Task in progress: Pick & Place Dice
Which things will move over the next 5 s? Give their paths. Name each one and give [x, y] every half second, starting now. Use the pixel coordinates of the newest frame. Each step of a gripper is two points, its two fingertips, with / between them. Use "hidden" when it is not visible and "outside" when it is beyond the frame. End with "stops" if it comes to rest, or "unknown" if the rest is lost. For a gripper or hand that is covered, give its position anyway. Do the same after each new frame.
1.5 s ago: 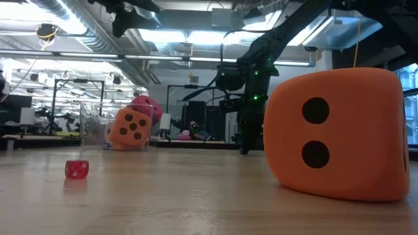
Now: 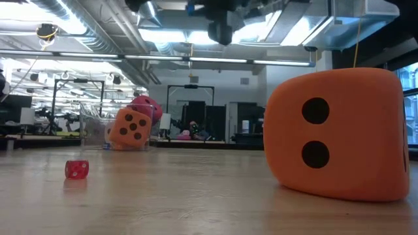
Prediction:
robot's right gripper: [191, 6]/[191, 11] outside outside outside outside outside outside outside outside outside outside

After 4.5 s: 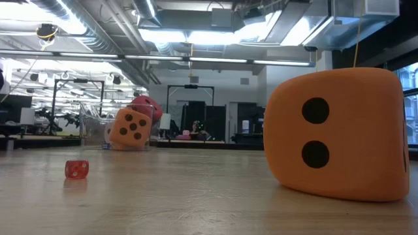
robot's left gripper: outside outside outside [136, 40]/[136, 39] [116, 81]/[117, 81] [109, 100]/[109, 99] [107, 107]/[107, 107] [106, 107]/[106, 107] [101, 107]/[103, 105] [95, 106]/[101, 103] [131, 69]/[134, 61]
robot's right gripper: outside outside outside [223, 43]/[234, 56] [235, 39]/[245, 51] [237, 39]/[248, 48] [232, 39]/[244, 47] [224, 35]/[236, 45] [220, 32]/[230, 42] [215, 26]/[225, 37] [216, 29]/[227, 38]

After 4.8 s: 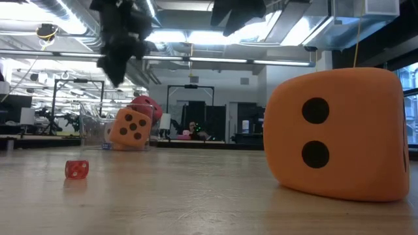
robot's left gripper: [114, 87]/[119, 83] [128, 36]/[127, 21] outside [128, 3]/outside [79, 73]/[43, 49] [72, 105]/outside [90, 159]/[21, 166] [82, 168]/[20, 177] [81, 172]/[45, 176] [75, 173]/[72, 173] [118, 141]/[117, 141]
robot's right gripper: [214, 26]/[226, 36] [238, 39]/[246, 45] [261, 35]/[263, 40] [291, 1]/[293, 16] outside [335, 20]/[344, 40] [333, 15]/[342, 38] [333, 13]/[342, 36] [327, 1]/[335, 28] outside/[333, 26] outside/[333, 25]

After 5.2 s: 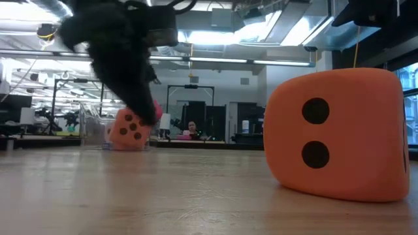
small red die: hidden hidden hidden hidden hidden hidden hidden [89, 142] [94, 144] [99, 146] [99, 146]
robot's left gripper: [148, 119]/[148, 119] [158, 71]/[158, 71] [119, 84]/[119, 84] [110, 101]/[110, 101] [104, 102]/[104, 102] [102, 102]/[102, 102] [102, 102]/[103, 102] [110, 101]/[117, 99] [125, 95]/[135, 86] [170, 31]/[171, 21] [153, 24]/[153, 23]
robot's right gripper: outside/[333, 25] outside/[333, 26] [320, 3]/[325, 28] [316, 5]/[323, 29] [311, 6]/[319, 29] [310, 7]/[318, 29] [311, 6]/[318, 29] [313, 5]/[321, 28] [314, 5]/[321, 28] [354, 21]/[354, 40] outside

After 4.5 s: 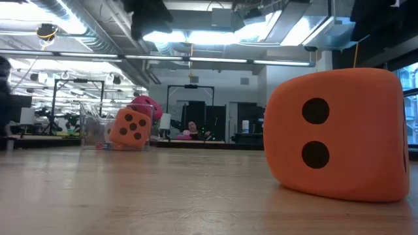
large orange foam die: [337, 134] [337, 134] [337, 134] [310, 134] [275, 133] [202, 131] [182, 131] [181, 131] [181, 131] [181, 131] [198, 132]
robot's left gripper: [170, 31]/[171, 21] [153, 24]/[153, 23] [139, 48]/[139, 48] [139, 42]/[139, 42] [140, 42]/[140, 42] [139, 43]/[139, 43] [117, 41]/[115, 38] [154, 1]/outside [159, 49]/[98, 42] [175, 57]/[126, 67] [197, 108]/[161, 139]
robot's right gripper: [354, 21]/[354, 40] outside outside [395, 115]/[395, 115] [344, 114]/[344, 114] [237, 107]/[237, 107] [250, 85]/[251, 86] outside/[252, 1] outside outside outside

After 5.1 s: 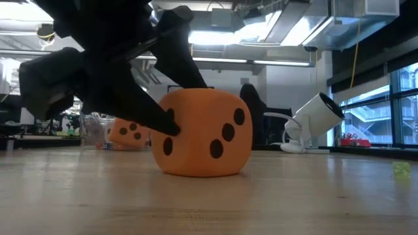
large orange foam die: [202, 133] [208, 133] [201, 129] [189, 107] [172, 57] [128, 61] [106, 73] [106, 88] [107, 95] [105, 99] [104, 101]
robot's left gripper: [194, 124]/[159, 159] [190, 149]/[171, 172] [188, 155]/[177, 166] [194, 80]/[189, 82] [176, 32]/[176, 31] [135, 41]/[135, 41] [115, 57]/[115, 57] [118, 77]/[118, 77] [121, 81]/[121, 81] [122, 92]/[122, 92] [123, 94]/[123, 94]

